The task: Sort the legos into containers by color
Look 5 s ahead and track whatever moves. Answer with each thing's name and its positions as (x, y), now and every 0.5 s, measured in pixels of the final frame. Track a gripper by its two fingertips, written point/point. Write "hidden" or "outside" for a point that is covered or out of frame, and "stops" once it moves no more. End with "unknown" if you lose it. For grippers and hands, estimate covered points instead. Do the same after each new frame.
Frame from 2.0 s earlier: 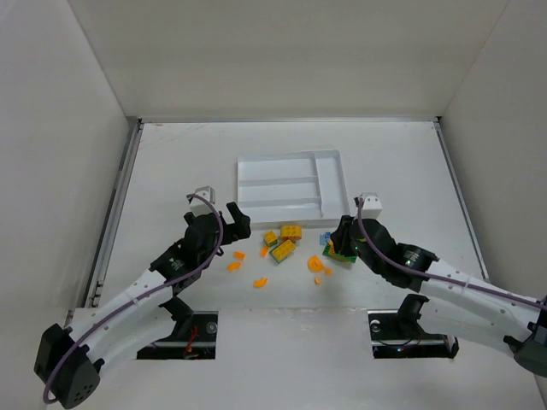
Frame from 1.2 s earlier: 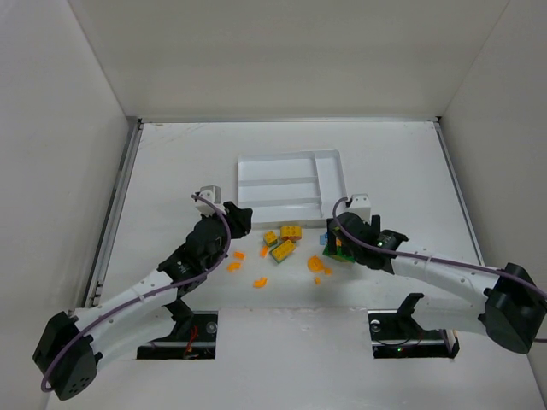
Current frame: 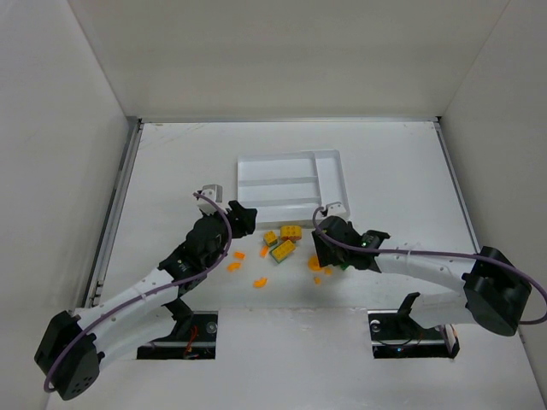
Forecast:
green rectangular brick: (344, 262) (338, 265) (316, 232) (299, 217) (292, 214) hidden hidden (283, 221) (310, 202) (332, 189) (331, 193)
green flat plate: (337, 258) (334, 258) (318, 237) (306, 228) (299, 227) (298, 232) (298, 232) (320, 226) (336, 223) (343, 223) (335, 220)
yellow brick with black stripes: hidden hidden (312, 231) (304, 231) (295, 229) (292, 230) (291, 229) (316, 218) (335, 214) (345, 214) (335, 211)
robot's left gripper: (238, 210)/(254, 209) (236, 210)/(252, 208) (247, 209)/(260, 207) (275, 219)/(284, 218) (281, 218)/(290, 217) (281, 211)/(289, 209) (283, 211)/(287, 210) (278, 208)/(281, 206) (314, 179)/(318, 178) (326, 177)/(336, 174) (304, 200)/(312, 197)
robot's right gripper: (321, 256)/(340, 251) (327, 256)/(336, 254) (319, 227)/(328, 225) (297, 222)/(305, 220) (291, 222)/(299, 220) (287, 225)/(295, 222) (286, 224)/(294, 221) (307, 217)/(315, 215) (337, 211)/(345, 212) (341, 209)/(349, 211) (334, 209)/(341, 211)

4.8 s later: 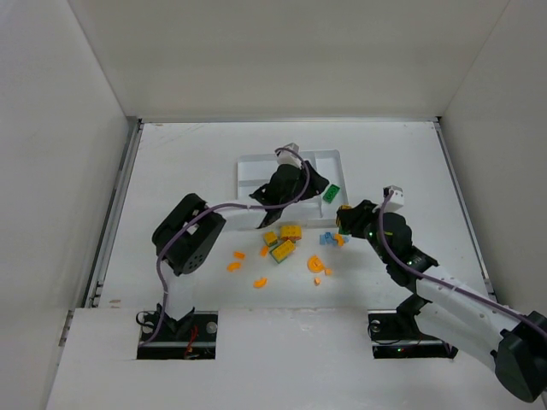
green flat plate: (343, 224) (322, 213) (304, 209) (299, 207) (294, 205) (291, 203) (288, 200) (288, 201) (288, 201) (290, 202) (306, 197)
yellow brick with black stripes: (344, 214) (319, 204) (302, 198) (296, 196) (291, 193) (287, 191) (284, 190) (285, 191) (285, 191) (285, 192) (278, 194)
robot's left gripper: (318, 184)/(328, 181) (294, 218)/(300, 212) (289, 214)/(294, 207) (290, 209)/(294, 203) (290, 204)/(293, 200) (287, 201)/(289, 197) (282, 200)/(284, 194) (283, 200)/(284, 195) (283, 201)/(284, 195) (283, 201)/(284, 195) (276, 201)/(277, 195)
robot's right gripper: (339, 210)/(347, 212) (316, 199)/(322, 202) (299, 194)/(302, 199) (291, 193)/(293, 198) (289, 193)/(289, 199) (293, 190)/(294, 202) (289, 201)/(291, 208) (285, 205)/(286, 211) (283, 206)/(285, 211) (286, 206)/(287, 210) (305, 201)/(307, 205)

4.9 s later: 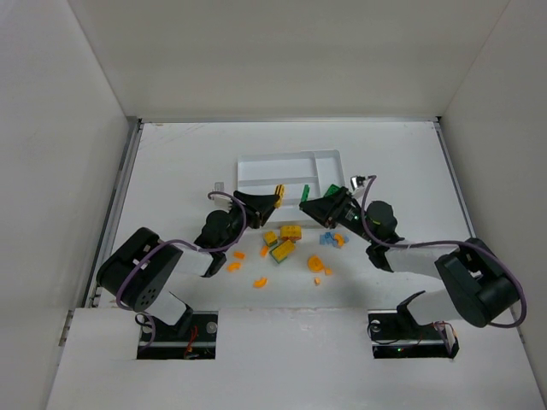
green flat plate: (304, 196) (317, 201) (329, 206) (334, 208) hidden hidden hidden hidden hidden (334, 208) (334, 208)
yellow brick with black stripes: (279, 194) (274, 194) (269, 194) (266, 196) (261, 196) (258, 187) (257, 174) stops
robot's left gripper: (277, 201)/(278, 195) (277, 197)/(279, 193) (267, 199)/(273, 196) (262, 200)/(269, 197) (251, 211)/(259, 209) (252, 190)/(261, 188) (253, 175)/(261, 172) (249, 172)/(263, 166) (250, 187)/(255, 185) (249, 210)/(256, 207) (249, 210)/(257, 207)
robot's right gripper: (301, 203)/(302, 206) (324, 196)/(332, 199) (331, 208)/(344, 210) (329, 196)/(334, 197) (327, 201)/(334, 202) (324, 202)/(332, 203) (323, 202)/(332, 203) (314, 206)/(330, 207) (295, 217)/(312, 215) (281, 229)/(305, 223) (280, 237)/(303, 231)

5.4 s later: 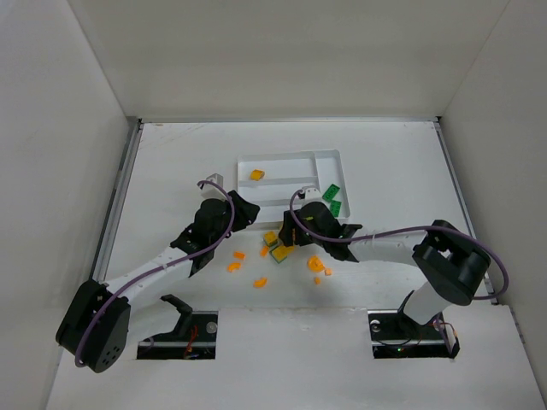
yellow rounded brick: (291, 232) (294, 216) (296, 194) (291, 185) (291, 181) (289, 180) (289, 180) (289, 184) (290, 187) stops
small green brick: hidden hidden (289, 200) (281, 188) (280, 183) (279, 181) (278, 180) (280, 182) stops
robot's left gripper: (249, 210)/(258, 207) (250, 209)/(260, 206) (265, 196)/(273, 191) (268, 188)/(272, 180) (273, 188)/(275, 179) (278, 188)/(278, 181) (277, 186)/(278, 183) (277, 189)/(279, 185) (277, 189)/(279, 180) (278, 191)/(276, 181) (278, 193)/(277, 186)
robot's right gripper: (281, 234)/(298, 230) (285, 223)/(303, 220) (289, 190)/(301, 194) (289, 182)/(293, 191) (290, 175)/(291, 185) (289, 175)/(288, 185) (288, 173)/(287, 184) (287, 178)/(287, 188) (287, 181)/(288, 190) (285, 185)/(288, 188) (282, 190)/(289, 190)

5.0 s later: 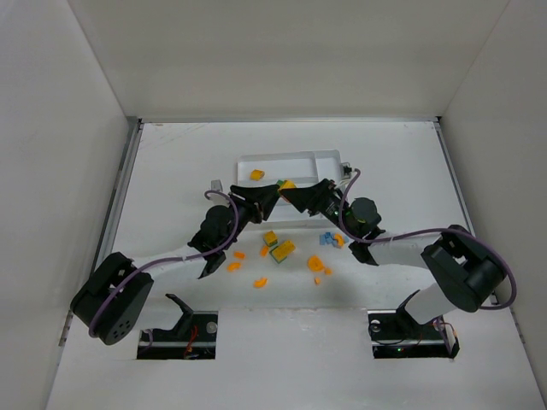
yellow rounded brick: (288, 190) (287, 190) (290, 194) (294, 197) (296, 192) (298, 171) (288, 169) (277, 171) stops
small green brick: (279, 185) (278, 185) (271, 182) (263, 179) (258, 185) (254, 204) (255, 214) (279, 208) hidden hidden hidden
robot's left gripper: (278, 193)/(277, 186) (276, 191)/(276, 185) (279, 194)/(280, 189) (279, 193)/(280, 188) (247, 185)/(249, 179) (247, 209)/(250, 205) (248, 217)/(252, 213) (261, 213)/(266, 210) (317, 201)/(325, 200) (326, 202)/(335, 202) (321, 202)/(335, 201)
robot's right gripper: (282, 190)/(289, 190) (279, 195)/(289, 196) (279, 190)/(291, 193) (283, 189)/(293, 193) (290, 188)/(301, 192) (285, 156)/(302, 160) (283, 163)/(302, 165) (282, 166)/(303, 166) (352, 187)/(358, 189) (360, 185)/(366, 189) (356, 185)/(363, 189)

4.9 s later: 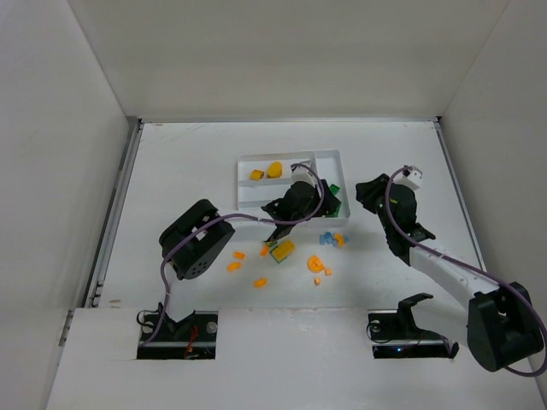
small yellow square brick: (270, 237) (270, 237) (270, 237) hidden hidden (269, 223) (267, 204) (262, 198) (259, 195) stops
small green brick: (271, 242) (271, 242) (271, 242) hidden hidden (267, 226) (260, 206) (255, 200) (253, 196) stops
robot's left gripper: (322, 202)/(338, 201) (278, 196)/(283, 195) (240, 217)/(246, 215) (232, 222)/(238, 219) (233, 224)/(239, 220) (238, 221)/(246, 215) (248, 206)/(252, 198) (251, 201)/(252, 193) (250, 194)/(250, 188) stops
robot's right gripper: (358, 184)/(365, 189) (319, 194)/(323, 194) (265, 233)/(281, 225) (265, 238)/(280, 231) (265, 239)/(274, 234) (267, 221)/(275, 219) (262, 202)/(267, 205) (261, 195)/(263, 199) (259, 192)/(260, 196) stops

